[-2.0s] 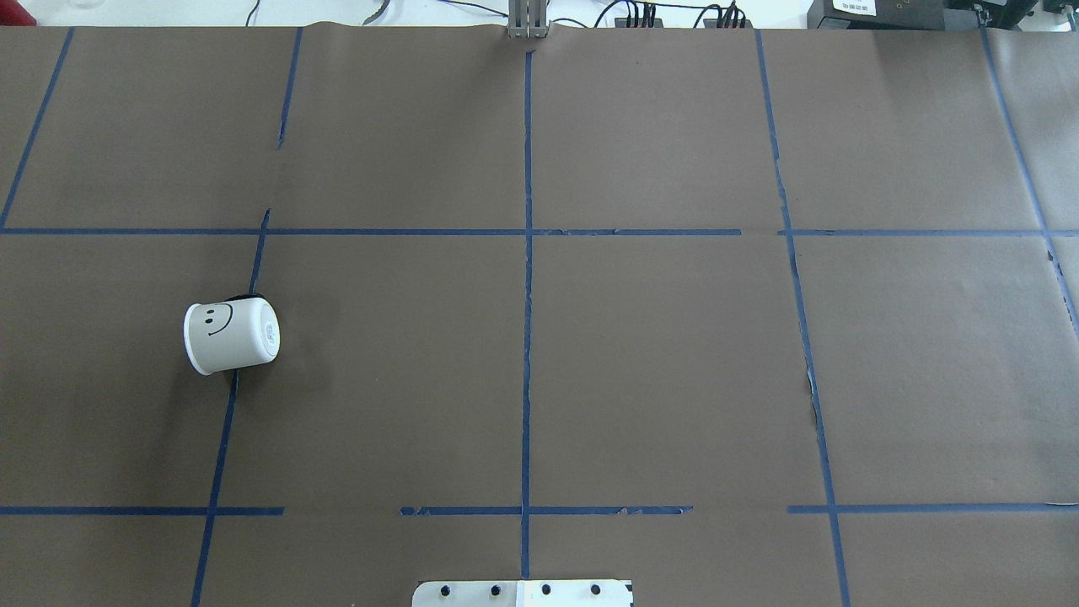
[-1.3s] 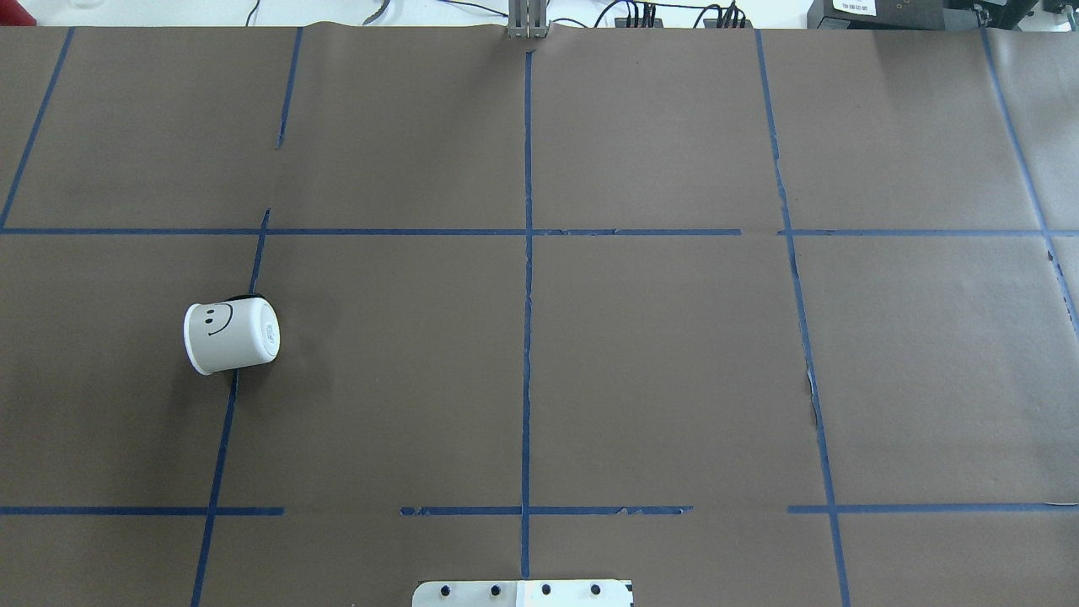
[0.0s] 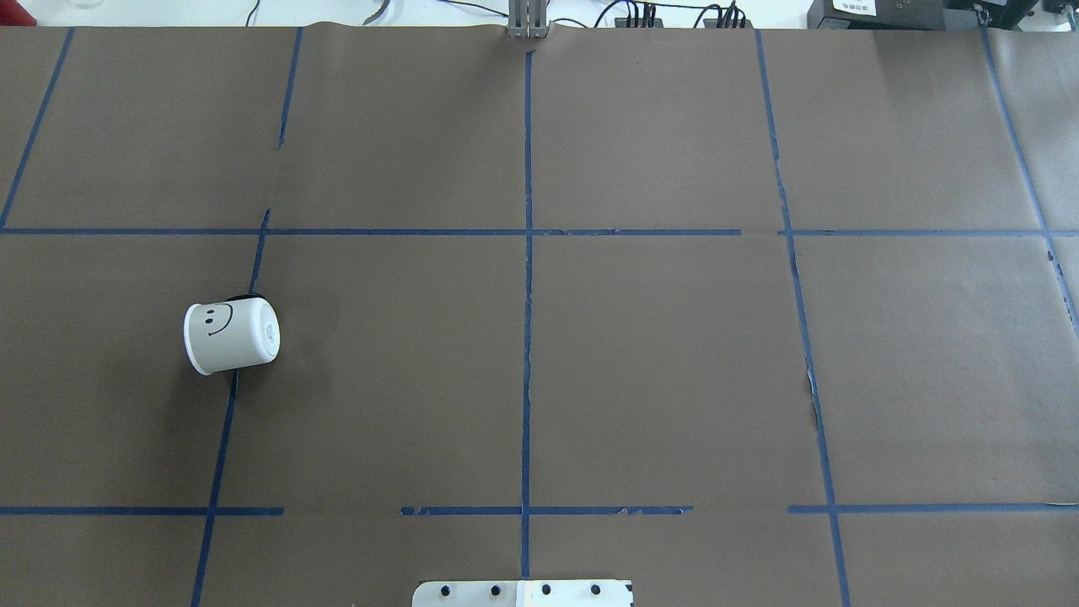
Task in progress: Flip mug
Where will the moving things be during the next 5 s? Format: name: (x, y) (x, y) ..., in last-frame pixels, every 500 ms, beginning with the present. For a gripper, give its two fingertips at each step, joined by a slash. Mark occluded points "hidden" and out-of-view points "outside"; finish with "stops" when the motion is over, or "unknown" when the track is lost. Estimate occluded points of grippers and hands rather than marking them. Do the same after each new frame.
robot's left gripper: outside outside outside outside outside/(16, 261) (33, 282)/(55, 267) (138, 288)/(149, 259) (150, 299)/(155, 266) (175, 317)/(174, 277) (187, 330)/(187, 290) (202, 332)/(203, 292)

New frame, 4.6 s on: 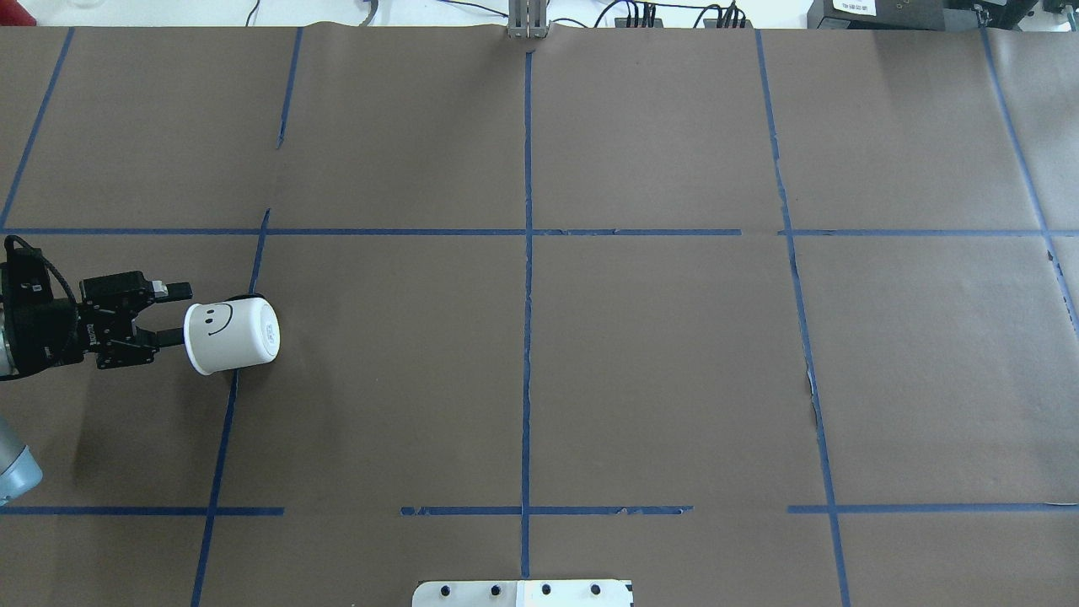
white smiley mug: (231, 334) (233, 333) (240, 329) (257, 320) (294, 302) (385, 276) (450, 273) (494, 284) hidden (524, 296) (529, 303)
robot's left gripper: (190, 333)/(191, 293) (207, 329)/(207, 291) (220, 320)/(220, 292) (224, 308)/(224, 305) (251, 293)/(251, 290) (369, 245)/(371, 241) (458, 251)/(462, 248) (507, 260)/(511, 258) (532, 266)/(535, 263) (541, 269)/(544, 267) (541, 281)/(546, 277)

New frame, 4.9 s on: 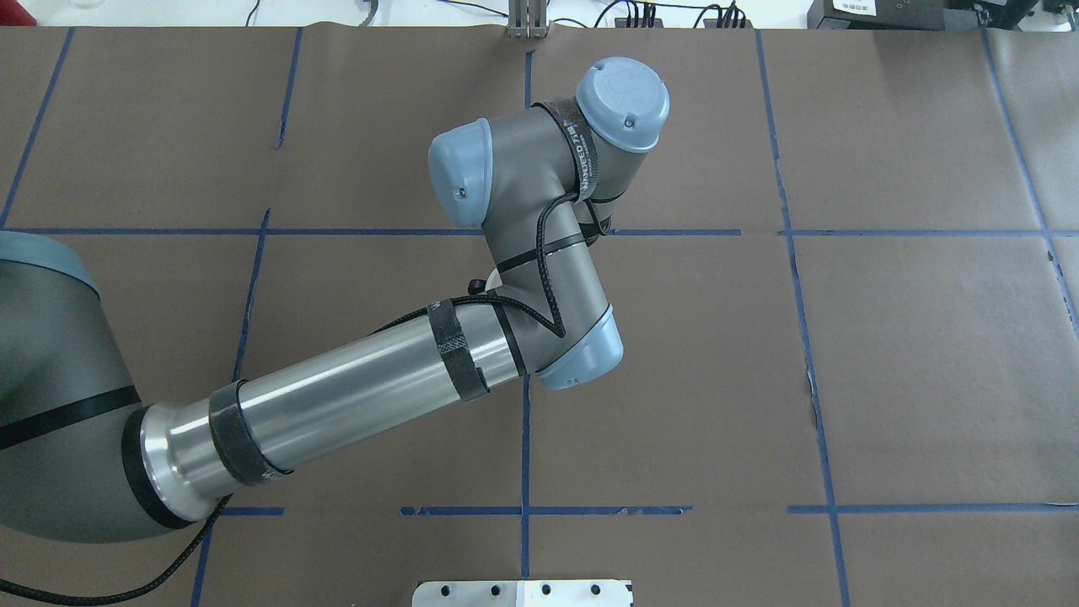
robot's left gripper: (541, 279)/(546, 275) (536, 288)/(551, 275) (512, 287)/(564, 249) (402, 222)/(469, 187) (179, 84)/(262, 73) outside outside outside outside stops

